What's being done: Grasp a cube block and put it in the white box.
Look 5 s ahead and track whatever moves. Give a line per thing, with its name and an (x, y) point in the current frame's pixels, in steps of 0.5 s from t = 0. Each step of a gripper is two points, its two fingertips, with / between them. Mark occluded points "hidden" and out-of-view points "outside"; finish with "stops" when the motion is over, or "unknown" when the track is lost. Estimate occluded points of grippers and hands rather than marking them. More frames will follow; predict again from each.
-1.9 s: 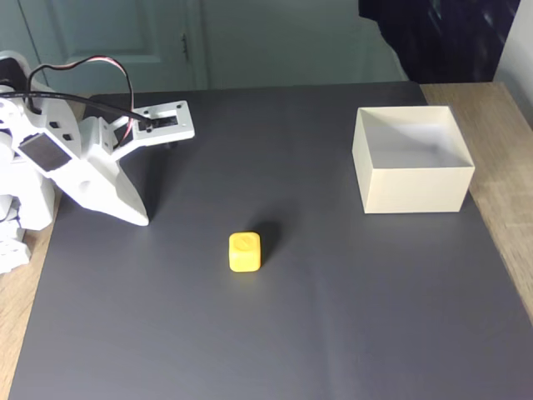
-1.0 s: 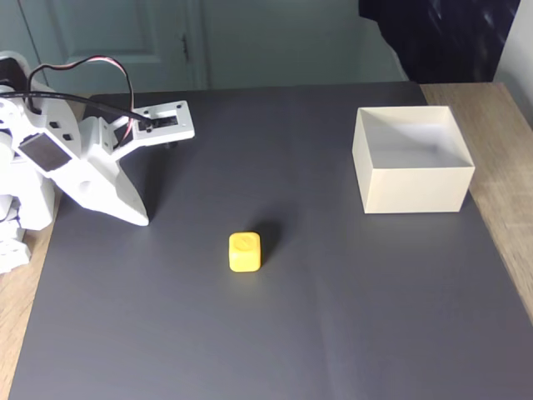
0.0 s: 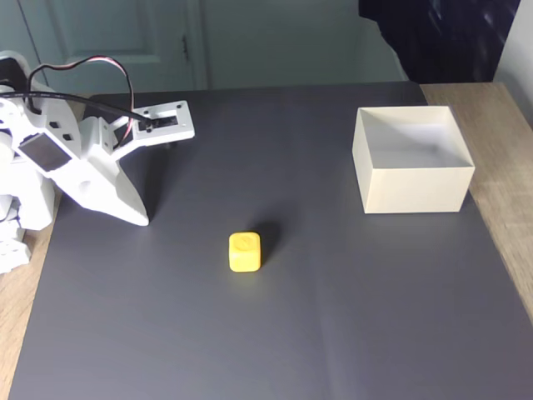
gripper: (147, 225)/(147, 225) (147, 225)/(147, 225) (147, 225)/(147, 225) (147, 225)/(147, 225) (148, 231)/(148, 231) (169, 204)/(170, 204) (235, 202)/(236, 201) (250, 240)/(254, 237) (260, 248)/(284, 232) (258, 255)/(289, 237) (264, 240)/(295, 222)

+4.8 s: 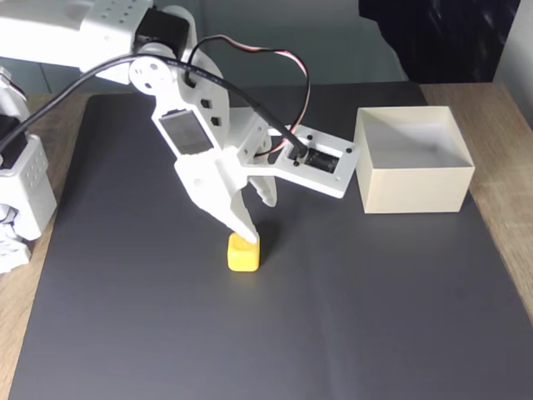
yellow cube: (244, 252) (244, 252) (244, 252) (244, 252) (244, 252) (244, 252) (249, 242) (258, 227) (267, 211) (323, 92) (381, 41)
gripper: (272, 242)/(303, 222) (258, 247)/(295, 227) (243, 277)/(295, 256) (248, 274)/(297, 252) (248, 272)/(293, 250) (246, 281)/(286, 264) (246, 280)/(264, 272) (252, 275)/(269, 266) (269, 234)/(285, 223) (339, 90)/(350, 71) (398, 44)/(407, 23)

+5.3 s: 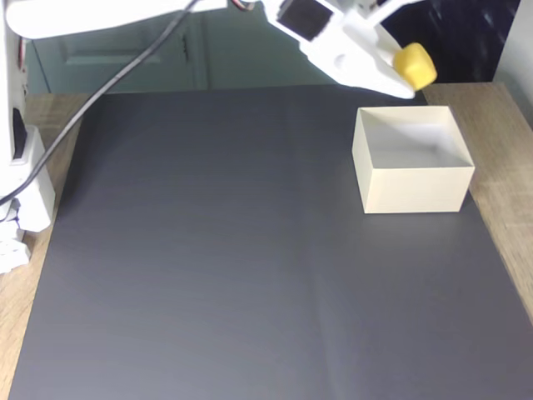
yellow cube: (414, 67) (419, 82) (424, 97) (407, 143) (403, 152) stops
gripper: (430, 88)/(439, 69) (445, 122)/(454, 105) (442, 120)/(451, 103) (443, 127)/(456, 102) (417, 90)/(417, 90) (302, 81)/(302, 81) (233, 118)/(233, 118) (212, 144)/(212, 144) (192, 194)/(192, 194) (156, 224)/(156, 224) (145, 231)/(145, 231)

